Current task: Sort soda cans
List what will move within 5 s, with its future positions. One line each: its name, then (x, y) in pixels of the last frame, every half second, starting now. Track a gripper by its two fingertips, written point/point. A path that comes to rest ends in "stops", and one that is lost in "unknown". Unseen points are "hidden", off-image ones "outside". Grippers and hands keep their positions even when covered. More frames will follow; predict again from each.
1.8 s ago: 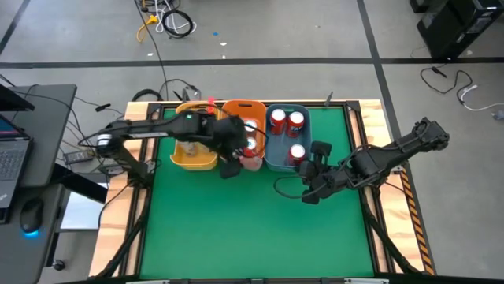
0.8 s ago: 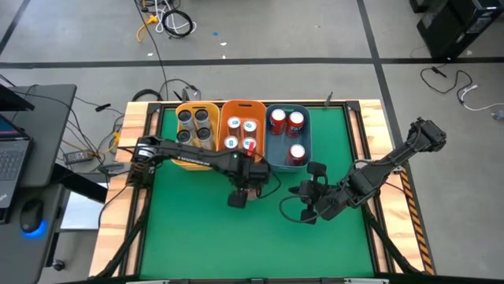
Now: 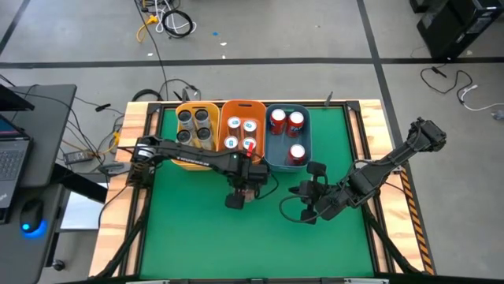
red soda can: (248, 190) (248, 191) (248, 191) (248, 191) (248, 191) (248, 191) (248, 191) (247, 189) hidden hidden (276, 149)
robot's left gripper: (244, 179)/(240, 196) (244, 175)/(241, 194) (238, 168)/(236, 183) (234, 163)/(234, 169) (220, 157)/(221, 161) stops
robot's right gripper: (289, 191)/(289, 191) (290, 191)/(290, 191) (288, 189)/(289, 189) (266, 185)/(267, 182) (244, 199)/(247, 181) (245, 195)/(248, 176) (246, 198)/(247, 180) (247, 193)/(247, 177) (268, 146)/(274, 130) (273, 148)/(279, 134) (273, 153)/(279, 141)

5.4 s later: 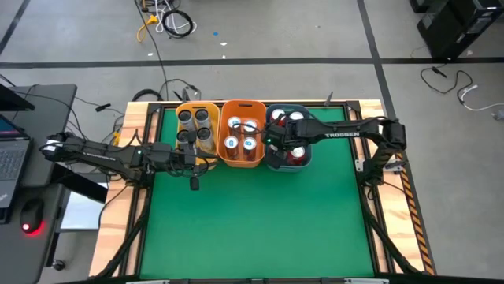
robot's left gripper: (220, 157)/(220, 162) (220, 157)/(220, 162) (220, 158)/(221, 162) (221, 158)/(221, 162) (225, 156)/(225, 161) (223, 150)/(224, 154) (219, 150)/(219, 153) (203, 155)/(203, 155) (196, 153)/(196, 154) stops
robot's right gripper: (270, 153)/(278, 139) (267, 150)/(274, 134) (268, 155)/(270, 143) (257, 160)/(257, 160) (277, 163)/(277, 163) (300, 162)/(300, 162) (309, 161)/(309, 161) (312, 158)/(312, 158) (312, 155)/(312, 155) stops

